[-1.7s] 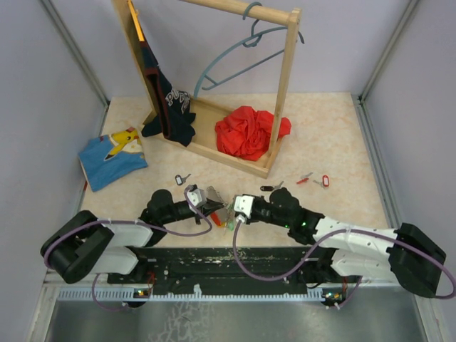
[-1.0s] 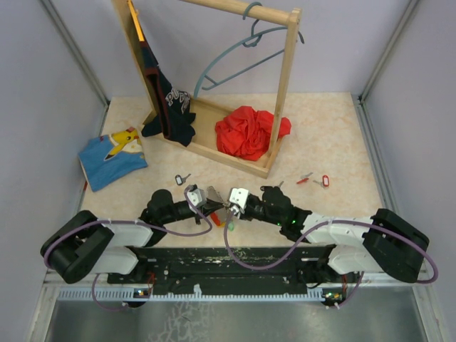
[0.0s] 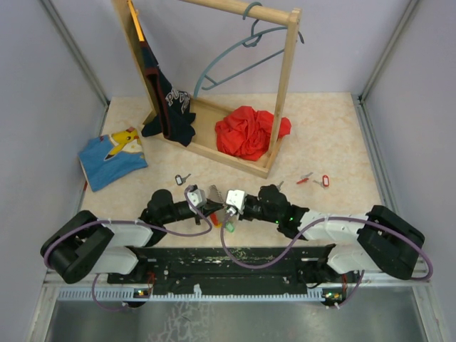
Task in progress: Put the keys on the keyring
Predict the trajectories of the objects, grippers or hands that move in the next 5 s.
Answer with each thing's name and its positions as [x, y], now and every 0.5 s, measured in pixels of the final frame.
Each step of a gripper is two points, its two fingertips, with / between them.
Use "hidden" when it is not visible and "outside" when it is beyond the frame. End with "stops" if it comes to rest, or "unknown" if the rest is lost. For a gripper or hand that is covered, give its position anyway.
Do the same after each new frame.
robot's right gripper: [227, 206]/[228, 204] [227, 206]/[227, 206] [227, 204]/[227, 204] [227, 201]/[227, 201] [225, 204]/[225, 204] [230, 205]/[230, 204] [228, 209]/[228, 209] [227, 210]/[227, 209] [236, 205]/[237, 200] [227, 209]/[228, 203] [226, 208]/[226, 206]

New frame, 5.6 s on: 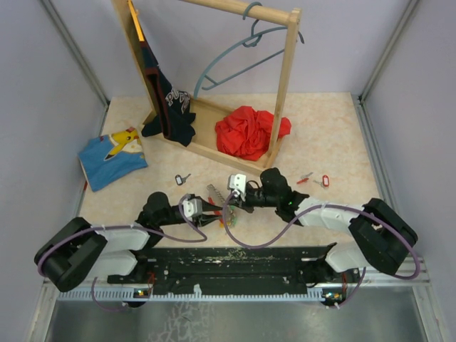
key with green tag: [232, 220] [231, 220] [230, 221] [229, 222] [228, 225] [227, 227] [231, 231] stops
key with yellow tag: [224, 224] [224, 225] [224, 225] [224, 226] [224, 226] [224, 227] [221, 230] stops
robot's left gripper: [224, 210]/[224, 216] [218, 200]/[220, 205] [221, 204]/[222, 208] [222, 206]/[222, 207] [223, 208]/[223, 208] [226, 208]/[226, 208] [226, 212]/[226, 212] [226, 212]/[226, 212] [226, 213]/[226, 213] [226, 211]/[226, 211] [220, 206]/[221, 209]
robot's right gripper: [226, 202]/[226, 201] [226, 203]/[226, 203] [225, 202]/[225, 202] [223, 203]/[223, 203] [223, 204]/[223, 204] [229, 207]/[229, 206] [235, 210]/[236, 206] [228, 211]/[229, 208] [227, 212]/[227, 209] [226, 209]/[226, 209] [225, 208]/[225, 208]

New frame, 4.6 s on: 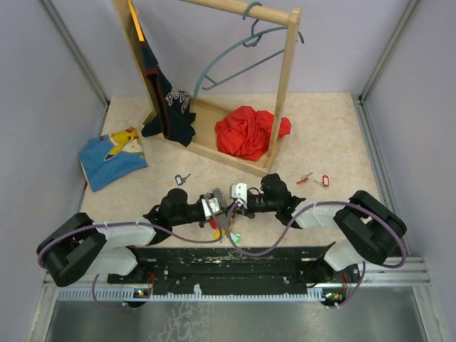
key with green tag: [234, 234] [233, 232] [232, 230] [231, 229] [231, 231] [230, 231] stops
robot's left gripper: [225, 210]/[226, 211] [220, 206]/[221, 208] [221, 207]/[222, 210] [221, 208]/[222, 211] [222, 207]/[223, 210] [222, 208]/[223, 210] [223, 208]/[223, 208] [222, 208]/[222, 208] stops
robot's right gripper: [226, 209]/[226, 209] [224, 208]/[224, 207] [224, 206]/[224, 206] [223, 207]/[223, 206] [223, 208]/[223, 208] [223, 208]/[223, 207] [223, 207]/[223, 207] [232, 197]/[235, 190] [255, 192]/[275, 183] [268, 185]/[282, 184] [266, 185]/[275, 184]

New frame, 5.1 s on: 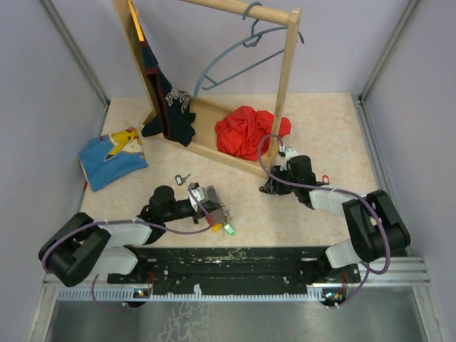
key with black tag: [269, 189] [268, 189] [268, 189] [264, 194] [259, 200] hidden hidden hidden hidden hidden hidden
robot's right gripper: [265, 186]/[272, 185] [265, 193]/[270, 191] [265, 186]/[273, 184] [261, 195]/[268, 193] [255, 205]/[259, 203] [253, 204]/[257, 201] [253, 205]/[256, 202] [254, 206]/[257, 203] [256, 205]/[258, 203] stops

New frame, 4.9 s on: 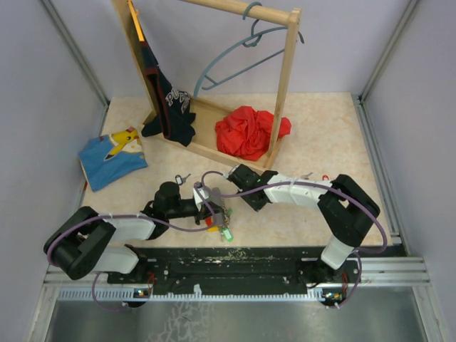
key with black tag: hidden hidden hidden hidden hidden hidden hidden hidden [248, 200] [242, 200] [235, 206]
robot's right gripper: [259, 204]/[259, 204] [255, 201]/[255, 201] [253, 204]/[253, 204] [252, 205]/[254, 204] [252, 205]/[253, 204] [252, 203]/[253, 203] [251, 204]/[253, 202] [253, 205]/[253, 204] [248, 192]/[248, 192] [242, 197]/[242, 197] [233, 203]/[233, 203]

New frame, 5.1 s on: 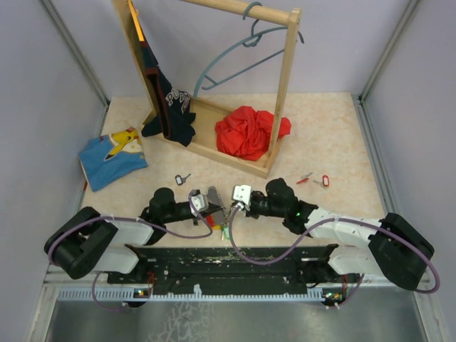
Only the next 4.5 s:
grey keyring holder with red handle: [215, 206] [215, 206] [215, 206] [215, 206] [215, 207] [215, 207] [215, 207] [215, 207] [220, 204] [225, 204]
key with black tag: [234, 208] [232, 209] [230, 211] [229, 211] [229, 212] [228, 212] [227, 214] [227, 217] hidden hidden

